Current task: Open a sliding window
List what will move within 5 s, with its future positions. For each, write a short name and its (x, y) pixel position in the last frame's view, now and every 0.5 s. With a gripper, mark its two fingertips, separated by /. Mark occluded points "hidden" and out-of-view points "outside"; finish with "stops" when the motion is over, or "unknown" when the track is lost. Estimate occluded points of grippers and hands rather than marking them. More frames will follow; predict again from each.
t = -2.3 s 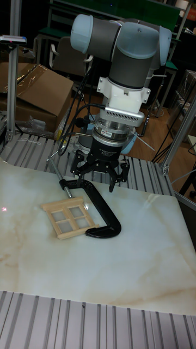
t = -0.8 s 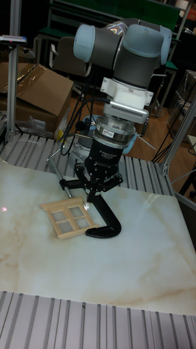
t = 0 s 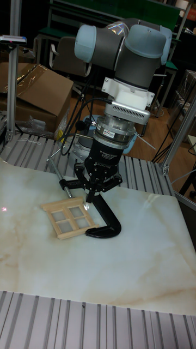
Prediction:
black two-finger gripper: (88, 202)/(89, 202) (88, 202)/(89, 202) (88, 201)/(89, 201) (92, 202)/(93, 203) (94, 204)/(96, 204) (94, 205)/(96, 205) (93, 205)/(95, 205) (92, 205)/(93, 205) (92, 205)/(93, 205) (92, 205)/(93, 205) (95, 206)/(96, 206)

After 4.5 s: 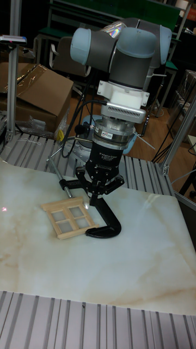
black two-finger gripper: (92, 205)/(93, 205) (95, 206)/(96, 206) (95, 201)/(96, 202) (89, 194)/(91, 195) (83, 187)/(85, 187) (84, 187)/(85, 188) (85, 188)/(86, 188) (85, 188)/(86, 188) (86, 187)/(87, 188) (85, 186)/(87, 186) (83, 185)/(85, 185)

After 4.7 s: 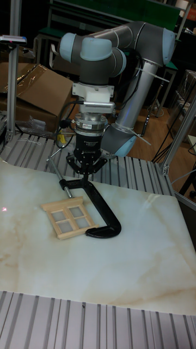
black two-finger gripper: (85, 185)/(86, 185) (82, 185)/(84, 185) (80, 185)/(81, 185) (78, 185)/(79, 185) (75, 183)/(77, 183) (72, 185)/(73, 185) (66, 194)/(68, 194) (64, 205)/(65, 205) (63, 218)/(64, 218) (63, 221)/(65, 221) (63, 224)/(65, 224)

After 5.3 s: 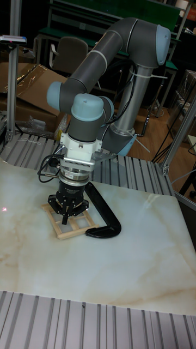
black two-finger gripper: (63, 224)/(65, 224) (63, 224)/(65, 224) (63, 224)/(65, 225) (64, 224)/(66, 225) (66, 224)/(68, 224) (66, 224)/(67, 224) (65, 224)/(66, 224) (64, 223)/(66, 224) (63, 223)/(65, 223) (62, 221)/(63, 222) (60, 219)/(62, 220)

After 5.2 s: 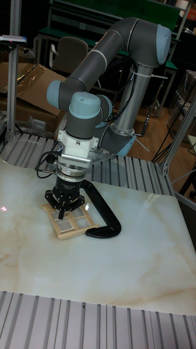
wood-framed sliding window pane: (64, 224) (64, 224) (64, 224) (64, 224) (64, 224) (64, 224) (64, 224) (63, 223) (62, 221) (61, 217) (60, 217)
black two-finger gripper: (60, 219)/(61, 219) (61, 218)/(62, 218) (64, 219)/(65, 220) (64, 221)/(65, 221) (64, 221)/(65, 221) (63, 221)/(65, 222) (63, 221)/(65, 222) (62, 221)/(63, 221) (60, 219)/(61, 220) (57, 217)/(59, 217) (56, 216)/(58, 216)

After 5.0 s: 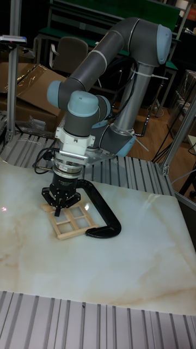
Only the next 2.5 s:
black two-finger gripper: (56, 216)/(58, 216) (55, 215)/(57, 215) (58, 212)/(59, 212) (61, 209)/(63, 209) (63, 203)/(65, 203) (64, 199)/(66, 199)

